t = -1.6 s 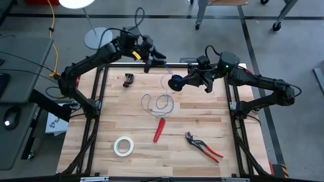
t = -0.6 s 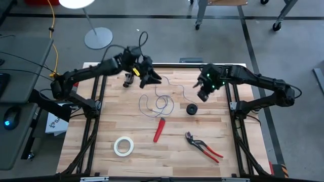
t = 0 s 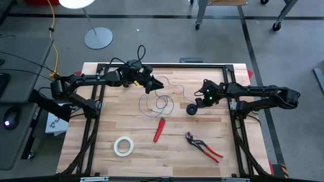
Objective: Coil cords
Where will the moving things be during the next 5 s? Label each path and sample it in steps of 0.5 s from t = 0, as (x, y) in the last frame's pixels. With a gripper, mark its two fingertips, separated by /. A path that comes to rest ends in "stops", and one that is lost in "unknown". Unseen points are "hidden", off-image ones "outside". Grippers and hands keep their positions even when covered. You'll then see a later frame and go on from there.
black wire spool: (192, 109) (191, 109) (191, 110) (188, 101) (182, 81) (178, 65) (177, 65) (175, 65) (174, 64) (171, 60) (170, 58)
robot's left gripper: (162, 85)/(163, 87) (163, 85)/(164, 87) (162, 83)/(164, 85) (163, 77)/(164, 79) (164, 62)/(165, 65) (165, 60)/(165, 64) (168, 60)/(167, 64) (168, 63)/(168, 67) (169, 66)/(169, 66) (167, 64)/(167, 64) (164, 58)/(164, 58)
robot's right gripper: (196, 107)/(200, 107) (194, 107)/(198, 107) (192, 109)/(195, 109) (191, 108)/(191, 108) (180, 83)/(180, 83) (181, 66)/(181, 66) (178, 66)/(178, 66) (178, 67)/(178, 67) (178, 67)/(178, 67) (178, 69)/(178, 68) (172, 73)/(173, 68)

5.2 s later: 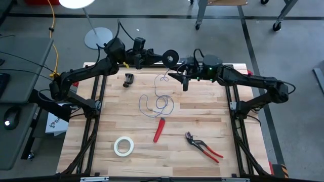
black wire spool: (171, 58) (170, 60) (167, 70) (162, 58) (158, 48) (158, 65) (156, 50) (155, 41) (159, 58) (161, 59) (160, 55)
robot's left gripper: (165, 57)/(165, 57) (165, 57)/(165, 57) (163, 71)/(163, 71) (154, 46)/(154, 46) (153, 50)/(153, 50) (155, 79)/(155, 79) (152, 40)/(152, 40) (150, 38)/(150, 38) (152, 62)/(152, 62) (154, 61)/(154, 61) (154, 51)/(154, 51)
robot's right gripper: (168, 74)/(169, 69) (168, 71)/(168, 71) (170, 60)/(170, 60) (184, 62)/(184, 62) (168, 62)/(168, 62) (185, 44)/(185, 44) (191, 66)/(191, 66) (171, 81)/(171, 81) (169, 78)/(171, 74) (171, 68)/(173, 62) (173, 85)/(174, 79)

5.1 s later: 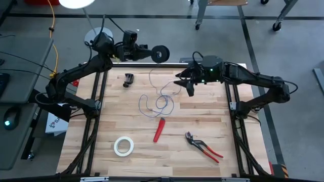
black wire spool: (160, 54) (164, 57) (167, 58) (166, 58) (163, 63) (157, 56) (154, 53) (150, 57) (147, 30) (151, 73) (138, 43)
thin blue cord: (160, 96) (161, 96) (162, 96) (162, 95) (162, 94) (162, 92) (162, 91) (162, 89) stops
robot's left gripper: (154, 53)/(154, 53) (159, 56)/(159, 56) (161, 55)/(161, 55) (161, 55)/(161, 55) (158, 71)/(158, 71) (151, 45)/(151, 45) (149, 54)/(149, 54) (145, 58)/(145, 58) (145, 31)/(145, 31) (147, 70)/(147, 70) (135, 56)/(135, 56)
robot's right gripper: (174, 81)/(176, 76) (174, 72)/(175, 66) (166, 69)/(167, 64) (164, 66)/(164, 63) (168, 53)/(168, 53) (175, 63)/(175, 63) (159, 56)/(159, 56) (181, 48)/(181, 48) (165, 64)/(165, 64) (171, 42)/(171, 42) (190, 46)/(190, 46)

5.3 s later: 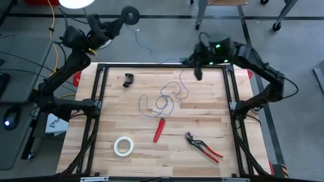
black wire spool: (130, 16) (139, 45) (133, 87) (136, 49) (143, 52) (136, 65) (126, 80) (144, 30) (142, 64) (133, 95) (137, 64)
robot's left gripper: (126, 18)/(126, 18) (133, 45)/(133, 45) (129, 84)/(129, 84) (133, 50)/(133, 50) (139, 45)/(139, 45) (131, 93)/(131, 93) (126, 80)/(126, 80) (139, 32)/(139, 32) (141, 64)/(141, 64) (123, 102)/(123, 102) (144, 65)/(144, 65)
robot's right gripper: (182, 64)/(182, 64) (166, 56)/(166, 56) (190, 34)/(190, 34) (200, 47)/(200, 47) (177, 60)/(177, 60) (178, 42)/(178, 42) (201, 48)/(201, 48) (197, 59)/(197, 59) (176, 49)/(176, 49) (195, 43)/(195, 43) (205, 53)/(205, 53)

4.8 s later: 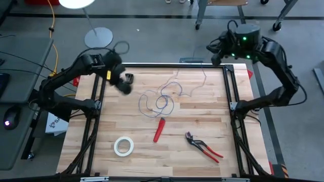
black wire spool: (125, 87) (149, 49) (143, 89) (118, 104) (152, 68) (155, 52) (153, 53) (151, 55) (153, 59) (157, 63) (160, 66)
thin blue cord: (165, 91) (164, 89) (164, 89) (165, 90) (170, 91) (164, 91) (164, 93) (164, 94) (164, 97) (165, 101) (166, 103)
robot's left gripper: (125, 87)/(125, 87) (142, 36)/(142, 36) (143, 85)/(143, 85) (118, 102)/(118, 102) (149, 68)/(149, 68) (149, 50)/(149, 50) (145, 46)/(145, 46) (146, 57)/(146, 57) (146, 56)/(146, 56) (150, 64)/(150, 64) (156, 66)/(156, 66)
robot's right gripper: (207, 48)/(207, 48) (189, 59)/(189, 59) (180, 47)/(180, 47) (212, 45)/(212, 45) (219, 57)/(219, 57) (184, 57)/(184, 57) (167, 58)/(167, 58) (174, 60)/(174, 60) (178, 71)/(179, 63) (167, 67)/(169, 57) (166, 74)/(166, 64)

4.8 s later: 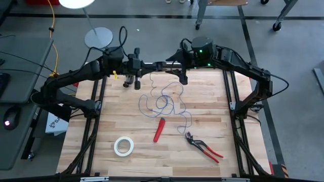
black wire spool: (160, 66) (161, 65) (161, 64) (161, 59) (159, 50) (159, 46) (159, 46) (158, 45) (158, 45) (158, 43) (161, 39)
robot's left gripper: (155, 69)/(155, 69) (156, 66)/(156, 66) (158, 67)/(158, 67) (153, 63)/(154, 65) (144, 56)/(146, 60) (154, 52)/(157, 57) (158, 54)/(158, 54) (156, 56)/(157, 57) (157, 51)/(160, 58) (159, 57)/(159, 58) (156, 65)/(156, 65)
robot's right gripper: (166, 72)/(166, 62) (166, 72)/(167, 62) (164, 69)/(165, 66) (168, 63)/(168, 63) (163, 52)/(163, 52) (163, 48)/(163, 48) (163, 48)/(163, 48) (163, 47)/(163, 47) (163, 47)/(163, 47) (163, 47)/(163, 47) (166, 41)/(166, 41)

